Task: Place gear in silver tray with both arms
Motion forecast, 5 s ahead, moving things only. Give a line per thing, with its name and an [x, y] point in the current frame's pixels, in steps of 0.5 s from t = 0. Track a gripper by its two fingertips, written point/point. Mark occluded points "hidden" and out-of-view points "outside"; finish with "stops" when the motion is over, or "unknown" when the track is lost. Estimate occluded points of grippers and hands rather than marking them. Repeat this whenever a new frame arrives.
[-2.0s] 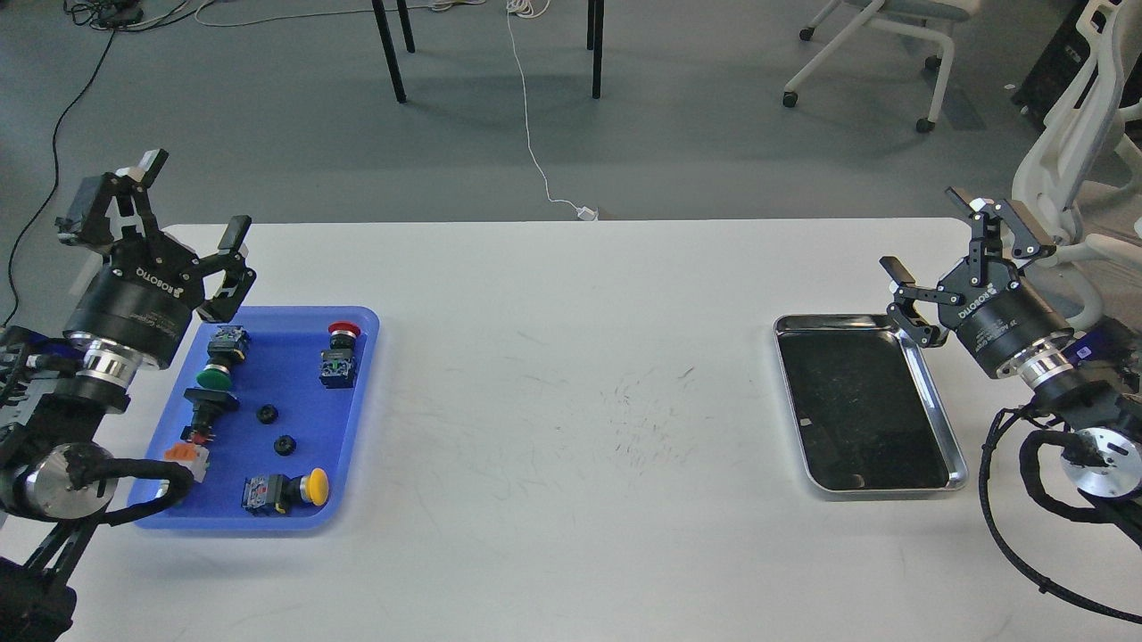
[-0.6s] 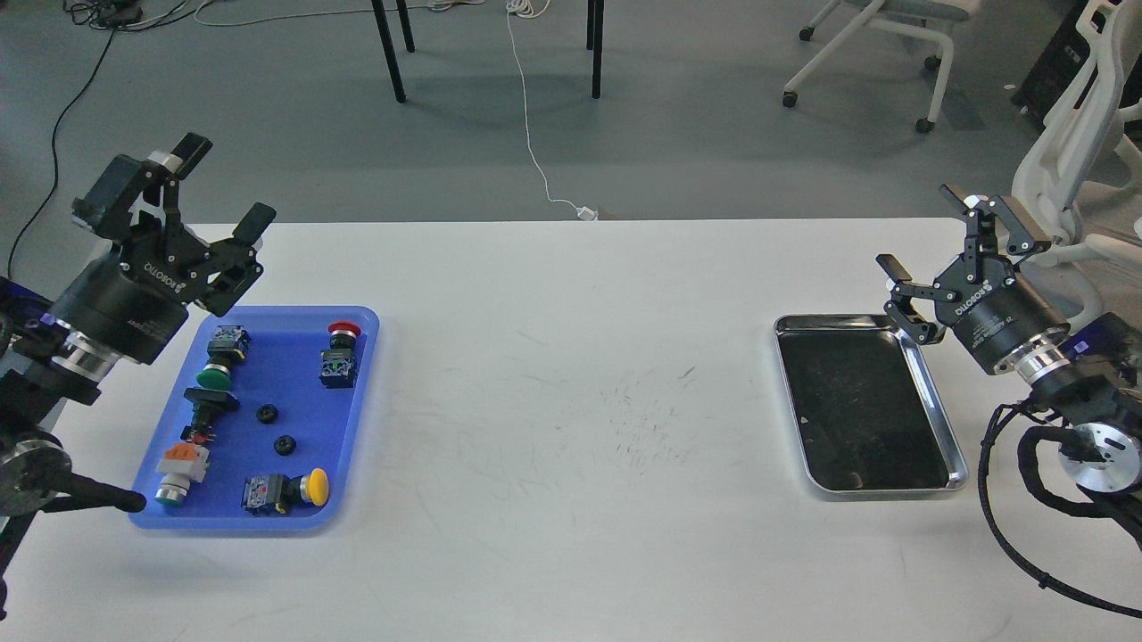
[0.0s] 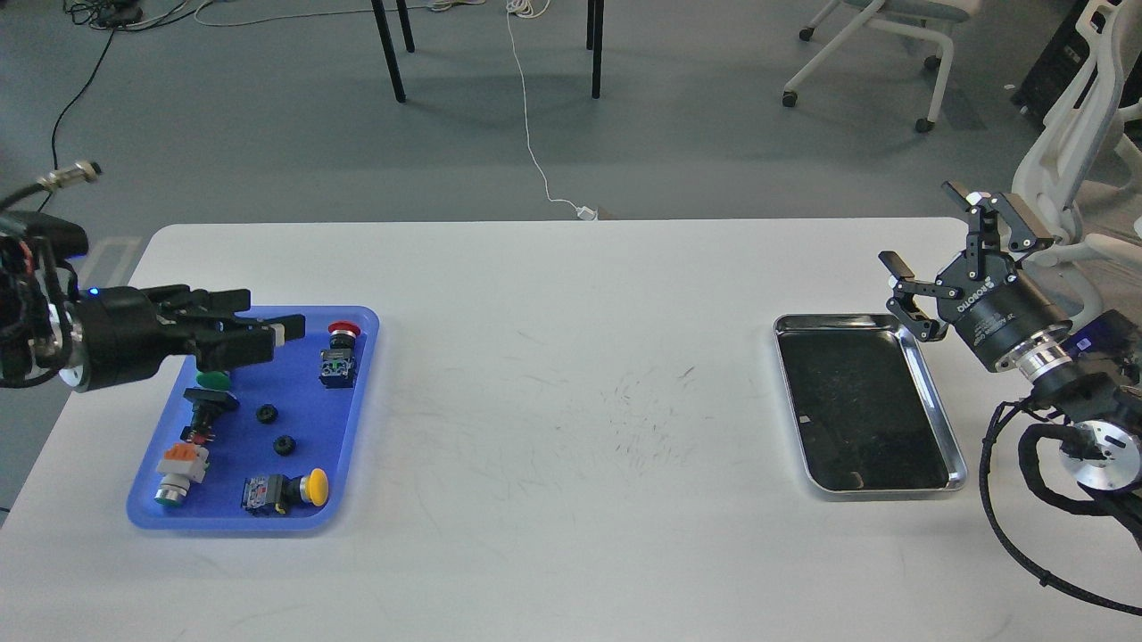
small black gear: [284, 444] hidden hidden hidden [284, 444] [284, 444] [288, 436] [386, 344] [552, 389] [649, 414] [641, 422]
robot's left gripper: [307, 346]/[259, 322] [325, 429]/[294, 394] [327, 442]/[301, 415] [311, 443]/[284, 417] [301, 457]/[275, 432] [290, 448]/[283, 441] [291, 441]/[287, 437] [397, 337]/[393, 331] [593, 396]/[591, 388] [684, 432]/[681, 424] [646, 416]/[643, 408]
robot's right gripper: [946, 185]/[887, 249] [947, 184]/[887, 248] [947, 185]/[887, 249] [946, 185]/[886, 249] [948, 183]/[888, 247] [949, 184]/[889, 247] [950, 183]/[890, 246] [949, 178]/[888, 242] [904, 28]/[844, 111] [809, 24]/[769, 111] [810, 30]/[770, 116]

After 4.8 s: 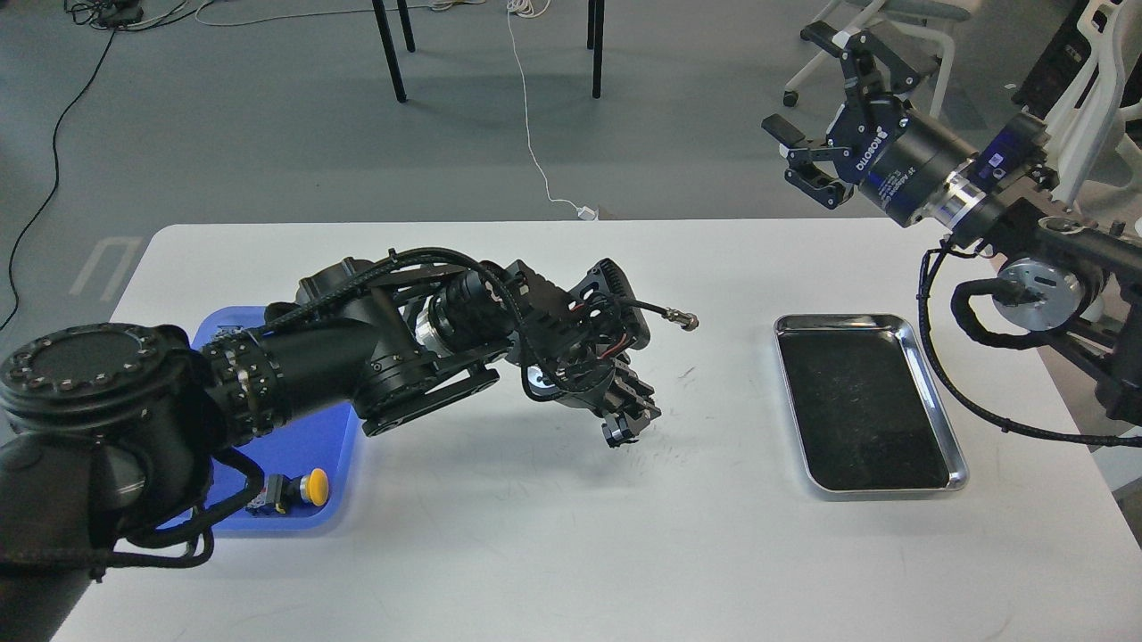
small black gear: [648, 412] [630, 440] [623, 446] [623, 446] [623, 446] [623, 446] [623, 446] [623, 446] [623, 446] [631, 425] [671, 400]
robot's left gripper: [650, 410]/[648, 402] [635, 441]/[632, 433] [639, 473]/[616, 412] [615, 337]/[570, 317] [353, 202]/[386, 256] [252, 172]/[320, 230] [256, 172]/[323, 230] [260, 173]/[329, 230] [260, 176]/[328, 234] stops
robot's right gripper: [810, 30]/[770, 115] [811, 36]/[771, 120] [816, 44]/[776, 127] [871, 127]/[839, 201] [750, 271]/[779, 301] [618, 412]/[655, 366] [613, 457]/[632, 406] [607, 467]/[622, 425] [614, 464]/[624, 437] [617, 456]/[621, 446] [715, 349]/[721, 340]

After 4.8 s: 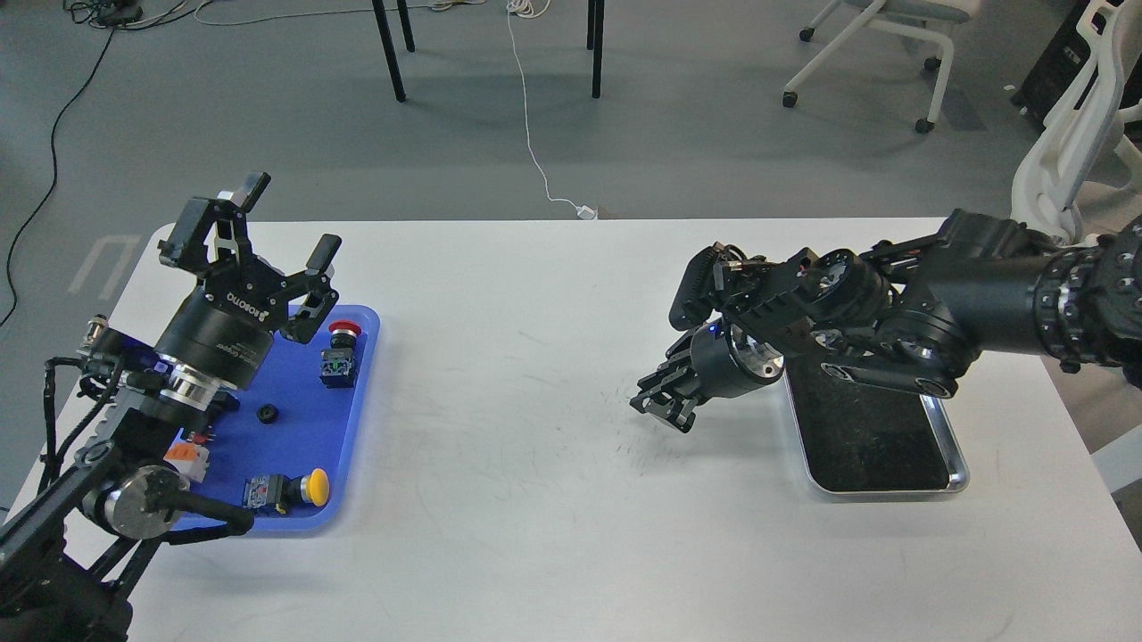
small black gear: [646, 396] [714, 408] [783, 419] [818, 431] [837, 407] [853, 387] stops
small black gear: [268, 414] [268, 414] [268, 414] [268, 414] [268, 414] [268, 414] hidden [268, 414] [268, 414] [335, 391] [487, 345]
robot's left gripper: [262, 180]/[331, 237] [272, 182]/[341, 239] [277, 183]/[346, 239] [278, 186]/[347, 242] [305, 180]/[357, 237] [336, 373]/[289, 341] [296, 408]/[267, 385] [291, 419]/[265, 398] [279, 415]/[271, 409] [307, 374]/[302, 370] [509, 347]/[506, 339]
robot's right gripper: [652, 391]/[656, 381] [832, 351]/[839, 343] [864, 385]/[877, 373] [837, 376]/[882, 338] [798, 208]/[823, 244] [841, 201]/[823, 260] [839, 202]/[821, 262] [830, 199]/[811, 259] [827, 196]/[807, 256] [832, 189]/[811, 249] [815, 68]/[786, 139]

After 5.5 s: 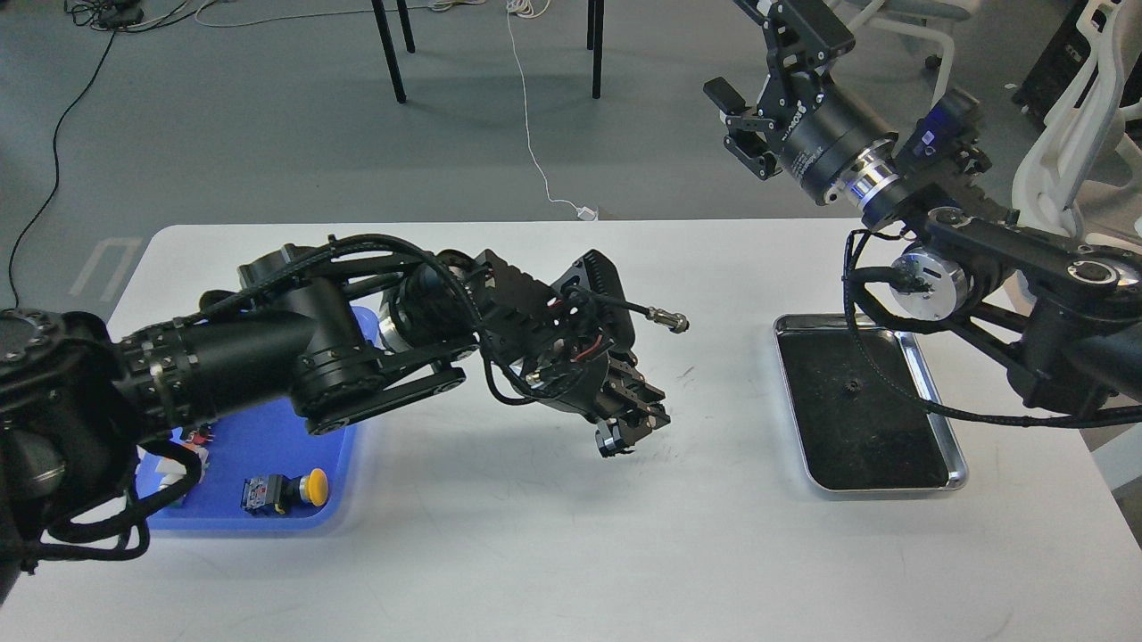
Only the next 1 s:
small black gear: [655, 417] [663, 443] [634, 446]
robot's left gripper: [672, 425]/[670, 416] [655, 431]/[652, 422] [642, 454]/[635, 432]
robot's right gripper: outside/[712, 78] [753, 6]/[725, 88] [757, 20]/[729, 100]

